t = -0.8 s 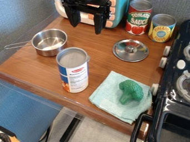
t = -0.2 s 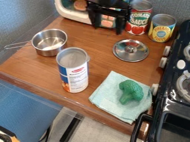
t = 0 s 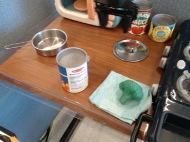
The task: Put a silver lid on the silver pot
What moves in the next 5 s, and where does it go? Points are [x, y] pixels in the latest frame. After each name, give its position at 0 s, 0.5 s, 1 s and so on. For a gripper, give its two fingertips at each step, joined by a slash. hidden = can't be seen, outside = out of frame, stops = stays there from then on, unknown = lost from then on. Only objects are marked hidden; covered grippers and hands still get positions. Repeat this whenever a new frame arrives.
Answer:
silver lid: [131, 50] [131, 50] [132, 51] [133, 51] [134, 43] [115, 14] [78, 15] [49, 24] [48, 30] [51, 35] [52, 38]
black robot gripper: [103, 28]/[125, 33] [117, 39]/[137, 44] [123, 48]/[139, 52] [128, 52]/[136, 54] [130, 45]/[136, 47] [111, 16]/[117, 17] [74, 17]/[80, 18] [45, 27]/[52, 27] [44, 32]/[51, 33] [47, 36]/[54, 37] [49, 39]/[55, 41]

